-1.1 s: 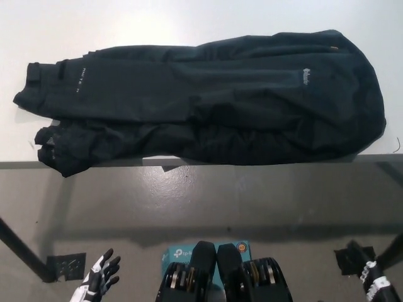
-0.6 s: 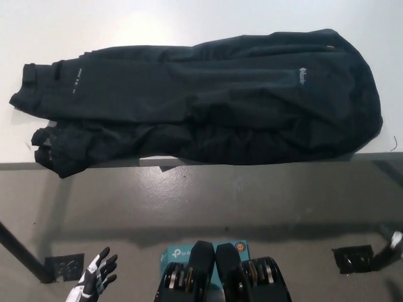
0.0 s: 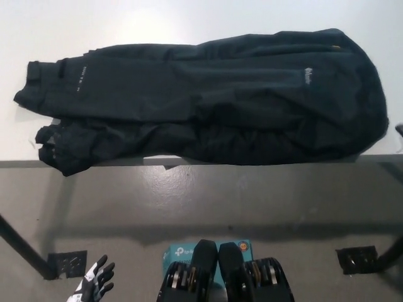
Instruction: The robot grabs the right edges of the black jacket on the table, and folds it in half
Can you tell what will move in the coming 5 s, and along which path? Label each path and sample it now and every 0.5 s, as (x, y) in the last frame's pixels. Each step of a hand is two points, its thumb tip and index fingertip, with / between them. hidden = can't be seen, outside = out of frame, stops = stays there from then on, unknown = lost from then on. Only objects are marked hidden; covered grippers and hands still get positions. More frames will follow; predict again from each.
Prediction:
black jacket: (212, 101) (212, 101) (212, 101) (212, 101) (210, 101) (208, 101) (200, 101) (189, 102) (200, 98) (224, 88) (243, 80)
left robot hand: (113, 272)/(106, 255) (112, 271)/(105, 254) (111, 270)/(104, 254) (111, 271)/(105, 255) (112, 267)/(106, 253) (116, 262)/(107, 251) (119, 258)/(108, 246) (119, 251)/(108, 239) (115, 234)/(108, 227) (108, 223)/(101, 214) (104, 219)/(96, 205)
right robot hand: (396, 127)/(402, 113) (382, 98)/(402, 81) (386, 90)/(402, 74) (379, 94)/(402, 78) (367, 102)/(399, 85) (355, 94)/(382, 80) (336, 86)/(355, 75) (325, 87)/(339, 80) (345, 71)/(357, 65) (382, 34)/(394, 29) outside

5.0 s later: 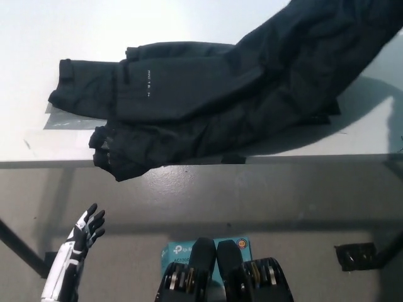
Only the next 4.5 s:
black jacket: (244, 79) (217, 84) (171, 95) (160, 96) (160, 98) (160, 98) (160, 98) (158, 98) (154, 101) (161, 99)
left robot hand: (104, 219)/(96, 204) (101, 212)/(93, 197) (103, 212)/(94, 196) (106, 212)/(98, 197) (106, 212)/(99, 197) (112, 196)/(104, 182) (118, 172)/(109, 162) (113, 161)/(107, 150) (101, 155)/(91, 142) (98, 160)/(90, 138)
right robot hand: outside outside (109, 23)/(94, 11) (83, 98)/(56, 56) (93, 103)/(60, 38) outside outside (292, 45)/(320, 8) (320, 204)/(348, 126) (312, 208)/(340, 148)

